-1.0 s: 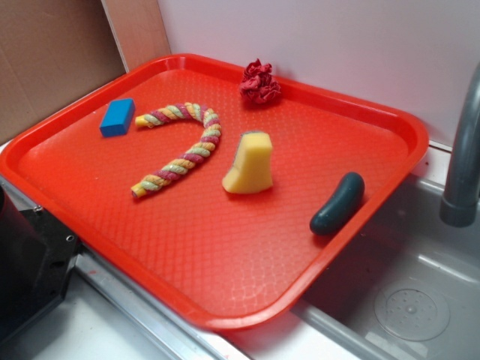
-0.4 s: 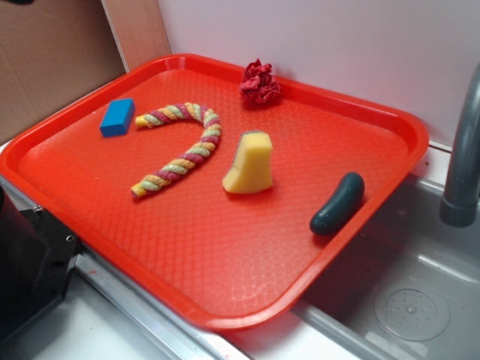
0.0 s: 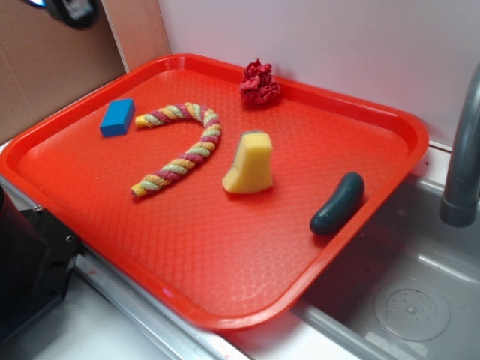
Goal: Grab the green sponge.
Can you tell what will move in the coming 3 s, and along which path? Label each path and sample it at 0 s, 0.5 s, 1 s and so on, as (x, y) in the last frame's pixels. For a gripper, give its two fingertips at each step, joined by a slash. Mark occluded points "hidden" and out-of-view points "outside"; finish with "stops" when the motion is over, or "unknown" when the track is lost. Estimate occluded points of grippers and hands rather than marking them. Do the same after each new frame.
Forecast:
yellow sponge with green scouring side: (250, 164) (250, 164) (250, 164) (250, 164) (250, 164) (257, 155) (221, 121)
robot's right gripper: (54, 5)/(87, 20) (159, 57)/(176, 84) (217, 117)/(227, 152) (232, 164)/(245, 204) (242, 170)/(259, 209) (257, 172)/(268, 194) (213, 141)/(225, 155)

